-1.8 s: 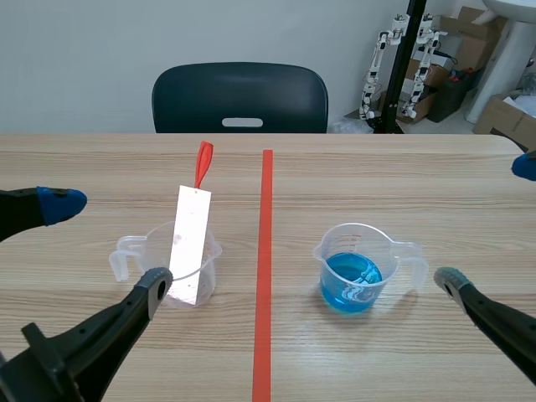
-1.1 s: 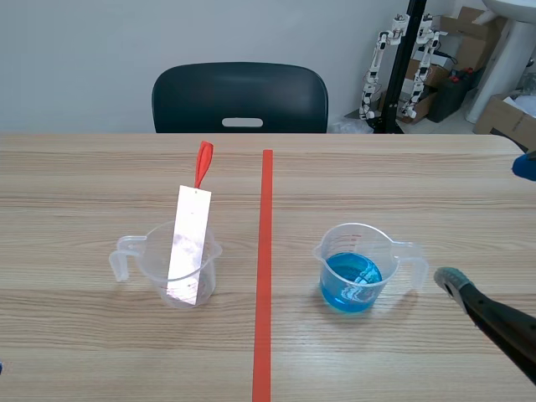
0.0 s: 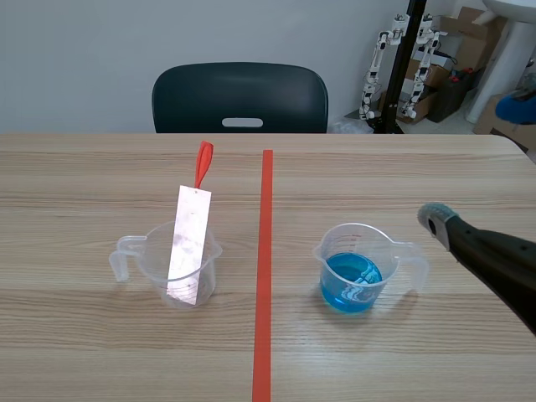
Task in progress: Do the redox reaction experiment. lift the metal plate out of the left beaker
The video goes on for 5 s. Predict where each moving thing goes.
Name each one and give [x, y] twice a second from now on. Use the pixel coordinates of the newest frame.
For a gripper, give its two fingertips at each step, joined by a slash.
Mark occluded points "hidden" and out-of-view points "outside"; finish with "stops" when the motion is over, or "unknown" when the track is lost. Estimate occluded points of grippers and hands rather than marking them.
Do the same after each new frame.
robot's right gripper: [441, 209]/[515, 113] [412, 175]/[484, 108] [359, 156]/[429, 108] [303, 160]/[370, 122] [260, 184]/[321, 150] [233, 178]/[290, 149] [194, 199]/[249, 169] [170, 204]/[226, 174] [164, 210]/[221, 182] [167, 211]/[214, 189] [187, 203]/[197, 198]

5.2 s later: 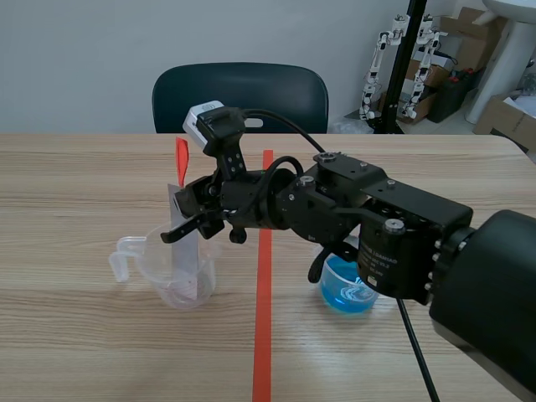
metal plate with red loop: [184, 237] [177, 238] [177, 220] [163, 185] [146, 147] [128, 109] [127, 110] stops
robot's right gripper: [185, 198]/[187, 198] [167, 207]/[168, 207] [172, 189]/[173, 188] [133, 177]/[133, 177] [120, 87]/[121, 86] [111, 54]/[112, 54] [114, 59]/[115, 59] [109, 56]/[109, 55] stops

